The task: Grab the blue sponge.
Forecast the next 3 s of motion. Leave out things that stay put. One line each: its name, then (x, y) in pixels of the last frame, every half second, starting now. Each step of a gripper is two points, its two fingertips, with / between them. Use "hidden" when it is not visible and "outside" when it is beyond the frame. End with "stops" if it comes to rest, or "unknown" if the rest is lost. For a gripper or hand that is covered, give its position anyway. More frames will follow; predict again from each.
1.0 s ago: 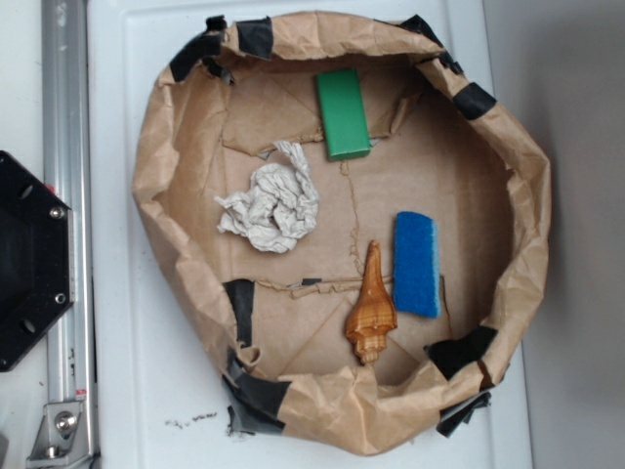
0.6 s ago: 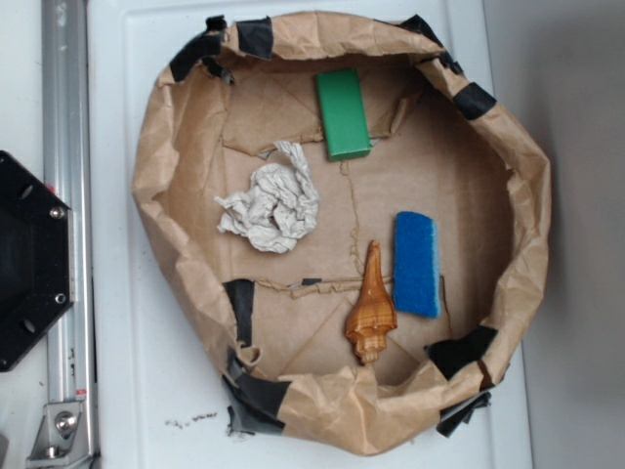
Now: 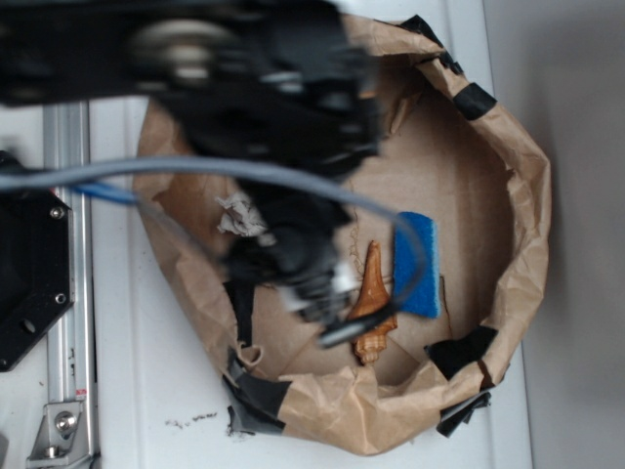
blue sponge: (416, 264) (416, 264) (416, 264) (394, 265) (361, 260) (341, 245) hidden
orange spiral seashell: (371, 308) (371, 308) (371, 308) (345, 301) (308, 300) (286, 310) (286, 310)
black robot gripper: (252, 257)/(322, 225) (376, 234)/(440, 203) (387, 234)/(446, 215) (382, 227)/(422, 228) (375, 225)/(395, 243) (365, 226)/(372, 252) (337, 234)/(340, 264)

